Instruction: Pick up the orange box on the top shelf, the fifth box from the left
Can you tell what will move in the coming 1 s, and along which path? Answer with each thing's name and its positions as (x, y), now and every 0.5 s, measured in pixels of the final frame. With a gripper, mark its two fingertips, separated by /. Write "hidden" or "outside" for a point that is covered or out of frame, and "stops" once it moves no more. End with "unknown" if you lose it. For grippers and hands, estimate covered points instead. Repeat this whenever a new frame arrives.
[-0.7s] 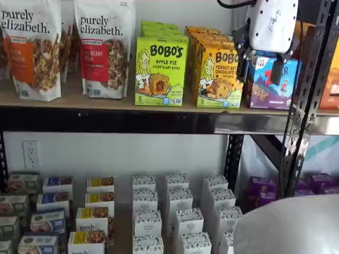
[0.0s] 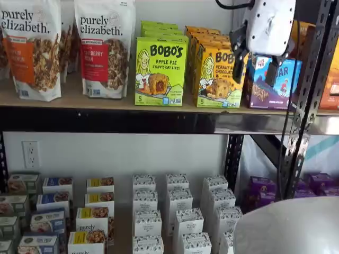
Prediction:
white gripper with black fingers: (237, 83)/(270, 86) (229, 81)/(261, 83) (226, 78)/(254, 81)

